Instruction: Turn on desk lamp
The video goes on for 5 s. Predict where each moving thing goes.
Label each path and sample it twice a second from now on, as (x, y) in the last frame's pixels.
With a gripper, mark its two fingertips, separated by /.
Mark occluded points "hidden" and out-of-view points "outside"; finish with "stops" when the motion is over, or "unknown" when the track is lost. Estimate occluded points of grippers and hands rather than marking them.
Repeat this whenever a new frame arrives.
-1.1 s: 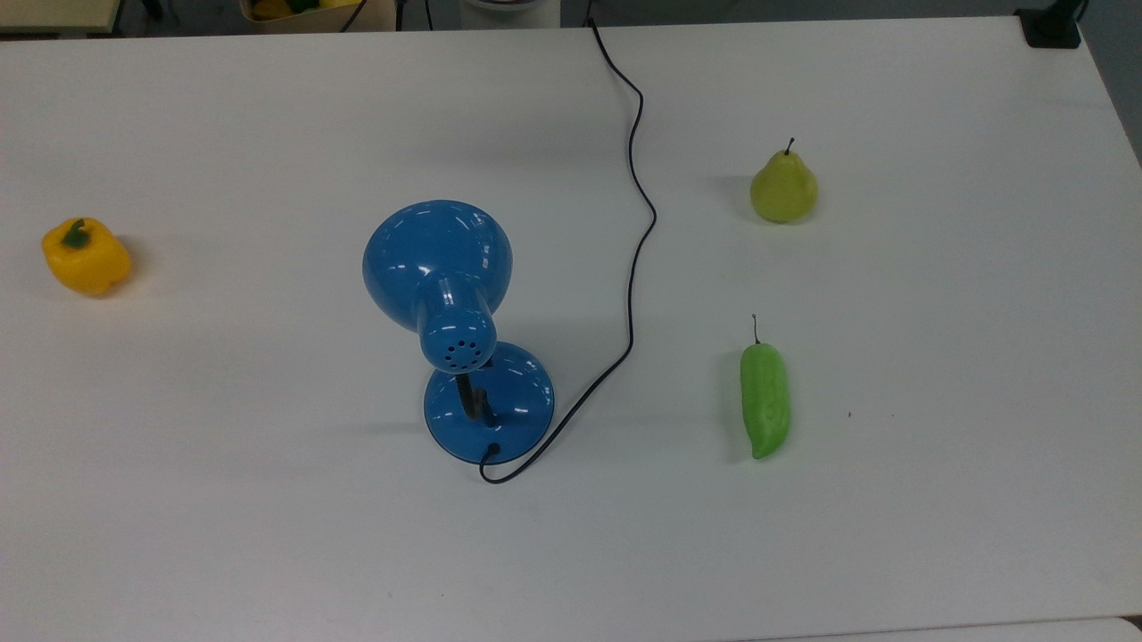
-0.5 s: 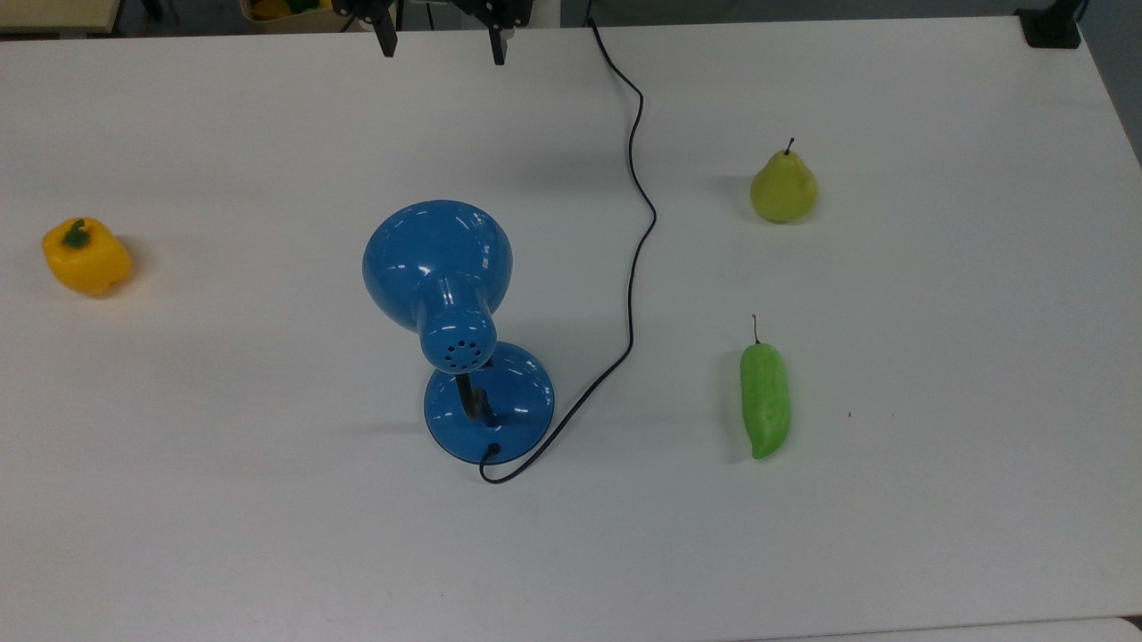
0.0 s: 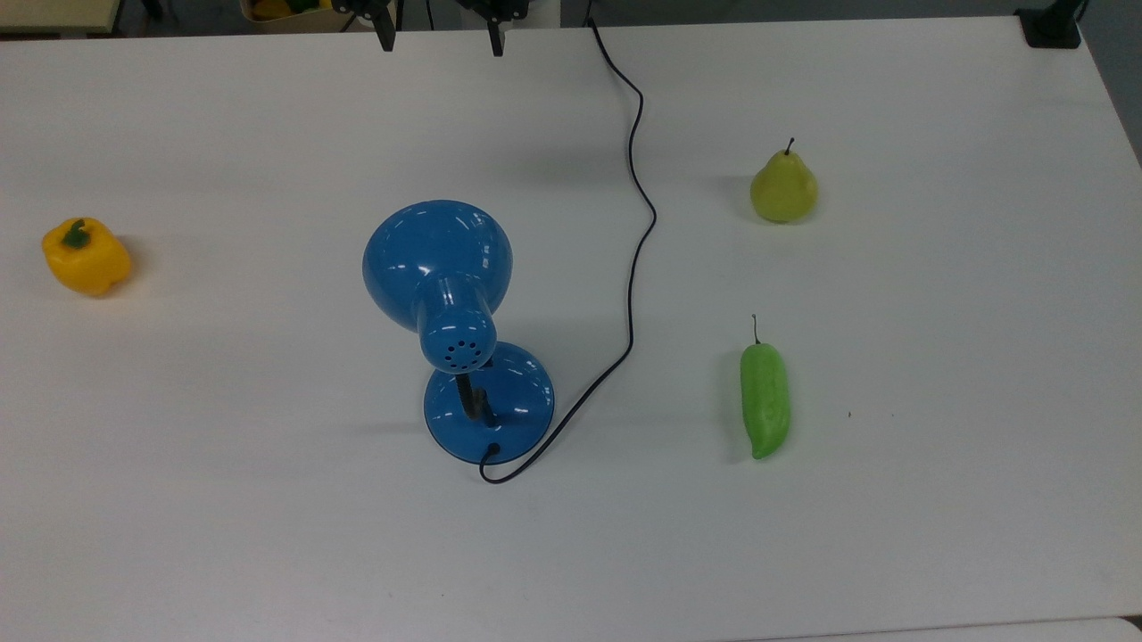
gripper: (397, 52)/(491, 53) (417, 66)/(489, 63) (438, 111)/(439, 111) (488, 218)/(489, 218) (486, 283)/(487, 283) (487, 316)/(488, 316) (485, 341)/(486, 341) (482, 365)/(483, 365) (482, 365)/(483, 365) (485, 368)/(485, 368) (492, 368)/(492, 368)

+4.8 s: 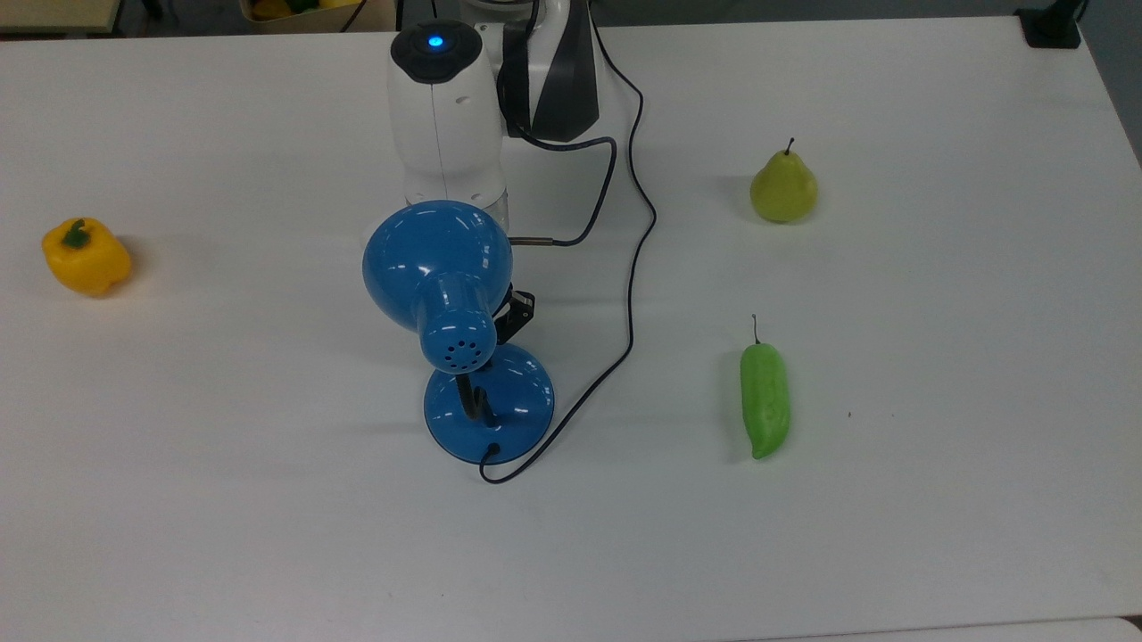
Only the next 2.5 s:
gripper: (486, 368)/(487, 368) (506, 368)/(507, 368) (510, 368)/(511, 368) (495, 304)/(496, 304) (451, 196)/(466, 199) (401, 147)/(477, 171)

